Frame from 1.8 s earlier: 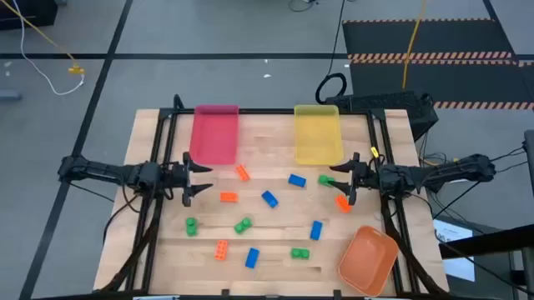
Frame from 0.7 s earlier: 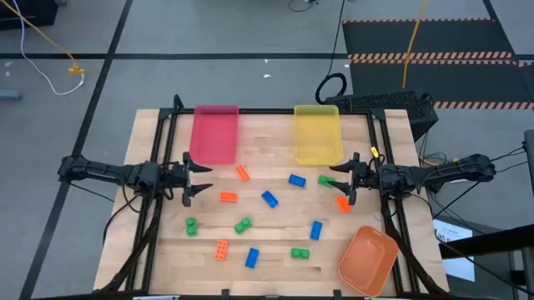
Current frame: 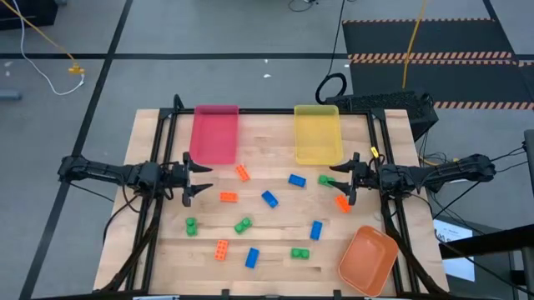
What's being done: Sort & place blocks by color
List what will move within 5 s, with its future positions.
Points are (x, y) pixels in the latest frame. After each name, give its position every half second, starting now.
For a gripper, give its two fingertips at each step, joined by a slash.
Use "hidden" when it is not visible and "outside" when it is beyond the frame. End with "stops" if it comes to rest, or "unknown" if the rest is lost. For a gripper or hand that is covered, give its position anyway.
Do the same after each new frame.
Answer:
robot's left gripper: (213, 171)/(213, 185) (212, 168)/(212, 182) (206, 158)/(207, 173) (208, 157)/(211, 169) (212, 163)/(214, 176) (226, 173)/(228, 186) (224, 188)/(223, 201) (229, 193)/(226, 206) (229, 192)/(227, 205) (231, 188)/(230, 202) (238, 176)/(237, 191)
robot's right gripper: (327, 183)/(329, 171) (327, 182)/(329, 170) (328, 180)/(329, 168) (329, 173)/(332, 161) (330, 173)/(332, 161) (331, 164)/(335, 152) (331, 161)/(336, 150) (332, 160)/(337, 148) (330, 163)/(335, 151) (329, 163)/(335, 151) (323, 170)/(328, 158)

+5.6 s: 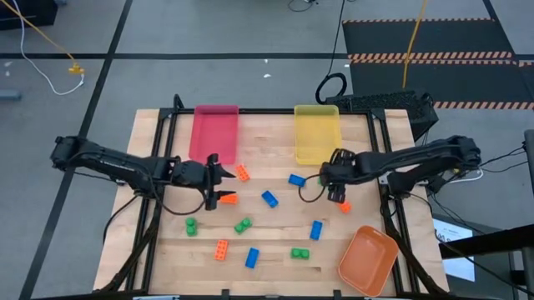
green block: (326, 181) hidden hidden hidden (308, 178) (316, 137) (317, 135) (324, 143) stops
robot's right gripper: (330, 183)/(333, 171) (327, 188)/(330, 176) (325, 191)/(329, 180) (324, 188)/(325, 183) (308, 182)/(308, 176) (315, 142)/(318, 136) (316, 141)/(318, 135) (322, 147)/(327, 138) (304, 156)/(312, 139) (297, 186)/(301, 169) (298, 190)/(302, 174)

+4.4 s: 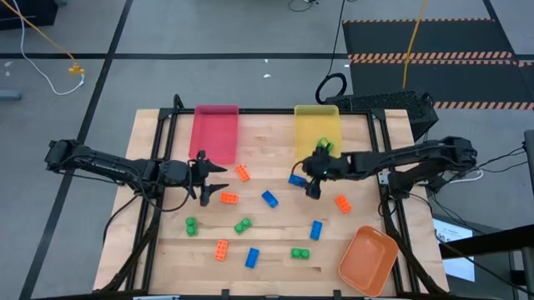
blue block: (297, 180) (297, 180) (298, 182) (300, 184) (296, 183) (288, 183) (297, 198) (329, 226) (353, 242) (368, 250) (367, 260)
robot's right gripper: (297, 182)/(301, 165) (298, 191)/(302, 174) (296, 190)/(299, 178) (297, 191)/(298, 186) (301, 193)/(302, 186) (289, 183)/(290, 176) (299, 211)/(297, 204) (334, 232)/(332, 225) (366, 255)/(366, 249) (375, 256)/(377, 246) (370, 257)/(374, 241)

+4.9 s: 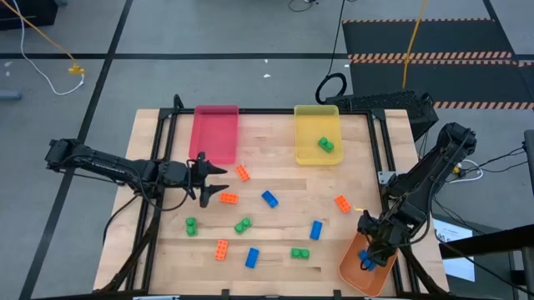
blue block: (270, 198) (270, 198) (270, 198) (270, 198) (270, 198) (270, 198) (270, 198) (276, 197) (298, 199) (330, 226) (362, 253)
robot's right gripper: (372, 258)/(377, 242) (338, 238)/(341, 221) (314, 198)/(321, 182) (297, 205)/(302, 189) (275, 207)/(279, 191) (268, 206)/(274, 191) (269, 205)/(275, 191) (274, 203)/(276, 196) (300, 203)/(301, 196) (344, 233)/(343, 226) (371, 261)/(372, 254)

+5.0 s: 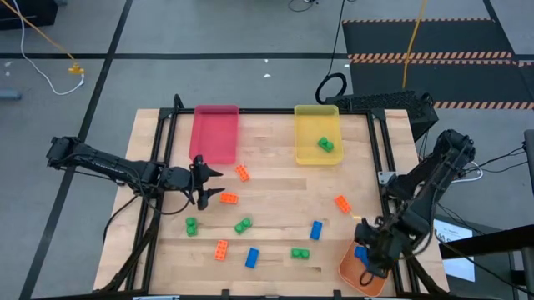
orange block: (229, 197) (229, 197) (229, 197) (229, 198) (227, 182) (220, 154) (209, 132) (209, 138) stops
robot's left gripper: (224, 176)/(225, 189) (222, 189)/(222, 203) (227, 195)/(226, 209) (230, 193)/(230, 206) (232, 190)/(233, 197) (217, 140)/(221, 146) (207, 129)/(214, 135) (207, 129)/(219, 141) (230, 149)/(232, 164) (237, 168)/(236, 179) (244, 168)/(239, 183)
robot's right gripper: (371, 261)/(372, 254) (374, 260)/(381, 244) (373, 259)/(382, 239) (369, 256)/(378, 237) (369, 251)/(379, 232) (366, 247)/(376, 228) (364, 246)/(375, 228) (363, 241)/(376, 224) (352, 221)/(365, 204) (343, 216)/(355, 198) (340, 215)/(351, 197)

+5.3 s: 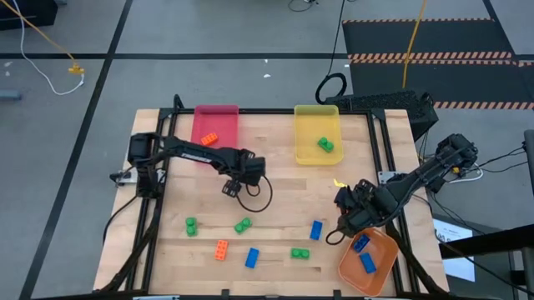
orange block: hidden hidden hidden hidden hidden hidden hidden hidden hidden (308, 195) (287, 182)
robot's left gripper: (246, 168)/(239, 182) (247, 172)/(244, 178) (256, 167)/(253, 173) (238, 135)/(237, 142) (214, 131)/(214, 137) (215, 129)/(219, 147) (225, 141)/(229, 156) (244, 160)/(246, 175) (249, 170)/(250, 184) (259, 175)/(257, 190) (263, 172)/(259, 187)
robot's right gripper: (340, 216)/(350, 197) (339, 217)/(348, 198) (338, 218)/(347, 199) (333, 216)/(341, 197) (334, 213)/(343, 194) (332, 209)/(341, 191) (340, 205)/(352, 190) (342, 209)/(352, 196) (343, 210)/(347, 203) (308, 195)/(309, 189) (287, 190)/(287, 183)

